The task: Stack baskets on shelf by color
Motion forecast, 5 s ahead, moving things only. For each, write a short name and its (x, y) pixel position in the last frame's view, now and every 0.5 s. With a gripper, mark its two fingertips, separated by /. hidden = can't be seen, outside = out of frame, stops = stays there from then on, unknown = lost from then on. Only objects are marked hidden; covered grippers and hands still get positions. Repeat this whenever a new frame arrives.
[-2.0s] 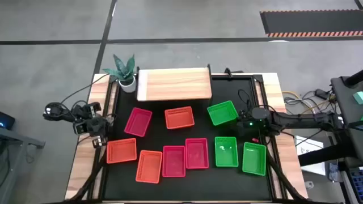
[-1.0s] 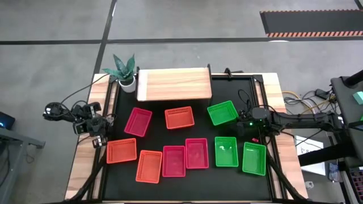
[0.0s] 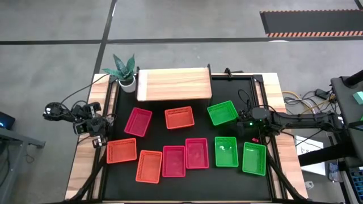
left gripper: (112, 131)/(112, 131) (112, 131)/(112, 131) (112, 131)/(112, 131) (119, 127)/(119, 128) (128, 127)/(128, 128) (134, 129)/(134, 130) stops
right gripper: (230, 125)/(230, 126) (227, 122)/(227, 123) (225, 119)/(225, 120) (224, 114)/(224, 116) (224, 114)/(224, 115) (225, 118)/(225, 119) (220, 123)/(221, 126) (213, 135)/(216, 145) (205, 146)/(209, 155) (199, 154)/(204, 162) (200, 155)/(208, 159)

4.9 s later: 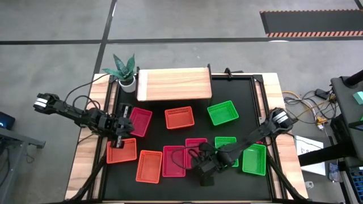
pink plastic basket: (197, 153) (197, 153) (197, 155) (198, 147) (195, 130) (180, 102) (171, 84) (169, 80) (171, 82) (170, 82) (164, 82)
left gripper: (133, 128)/(133, 129) (131, 127)/(131, 128) (129, 125)/(129, 126) (132, 113)/(132, 114) (133, 104)/(134, 105) (133, 104)/(133, 105) (130, 103)/(131, 104) (125, 102)/(126, 103) (124, 101)/(124, 102) stops
right gripper: (200, 155)/(208, 159) (202, 156)/(209, 158) (206, 156)/(208, 156) (207, 148)/(208, 149) (203, 131)/(205, 132) (189, 104)/(191, 104) (180, 87)/(181, 87) (177, 83)/(179, 84) (179, 85)/(182, 85) (177, 83)/(183, 84) (175, 81)/(180, 83)

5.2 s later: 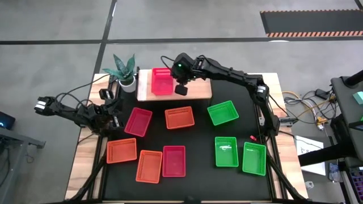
pink plastic basket: (162, 82) (158, 82) (154, 82) (151, 81) stops
left gripper: (123, 100)/(123, 101) (123, 100)/(123, 101) (123, 100)/(123, 101) (124, 101)/(125, 102) (129, 105)/(129, 106) (150, 119)/(150, 120) (156, 134)/(157, 137) (158, 149)/(161, 154) (161, 165)/(164, 172) (159, 168)/(164, 173) (155, 168)/(163, 170)
right gripper: (174, 81)/(179, 83) (169, 82)/(173, 83) (165, 82)/(170, 84) (168, 84)/(172, 85) (178, 112)/(182, 115) (200, 124)/(202, 129) (203, 126)/(205, 130) (202, 125)/(203, 128) stops

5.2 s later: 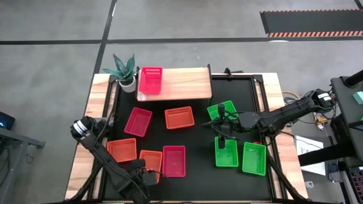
orange plastic basket: (149, 167) (149, 167) (150, 168) (161, 157) (180, 122) (176, 85) (175, 79) stops
left gripper: (154, 168)/(162, 169) (157, 168)/(161, 169) (160, 169)/(162, 170) (170, 160)/(172, 160) (187, 126)/(188, 127) (185, 89)/(187, 89) (184, 82)/(186, 83) (185, 81)/(186, 82) (184, 81)/(188, 82) (179, 82)/(184, 85) (175, 97)/(177, 103)
right gripper: (201, 124)/(201, 126) (201, 124)/(201, 126) (201, 124)/(201, 126) (203, 123)/(203, 125) (209, 121)/(210, 123) (214, 122)/(215, 123) stops

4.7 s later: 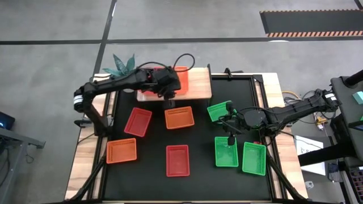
green plastic basket: (223, 113) (223, 113) (223, 113) (223, 113) (223, 113) (223, 113) (221, 112) (220, 115) (216, 125) (197, 122) (199, 87)
left gripper: (176, 82)/(181, 87) (174, 108)/(174, 113) (165, 109)/(165, 114) (158, 106)/(158, 110) stops
right gripper: (216, 122)/(216, 124) (213, 121)/(213, 123) (207, 121)/(208, 125) (207, 120)/(211, 127) (210, 116)/(216, 124) (214, 117)/(220, 125) (220, 120)/(222, 122) (222, 120)/(224, 121) (221, 127)/(223, 128) (208, 124)/(210, 126) (209, 90)/(210, 92)

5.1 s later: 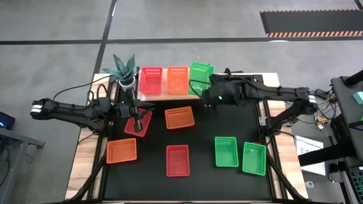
left gripper: (156, 104)/(156, 108) (156, 104)/(156, 108) (155, 104)/(155, 108) (155, 104)/(155, 108) (155, 104)/(155, 108) (158, 106)/(158, 111) (164, 113)/(163, 119) (171, 120)/(169, 127) (175, 123)/(173, 131) (175, 125)/(174, 132) (175, 130)/(174, 133)
right gripper: (209, 82)/(211, 83) (209, 80)/(210, 81) (206, 81)/(208, 82) (206, 81)/(209, 82) (205, 81)/(211, 83) (205, 87)/(210, 90) (202, 102)/(207, 107) (200, 117)/(204, 124) (200, 122)/(203, 130) (198, 122)/(201, 131) (195, 122)/(198, 131)

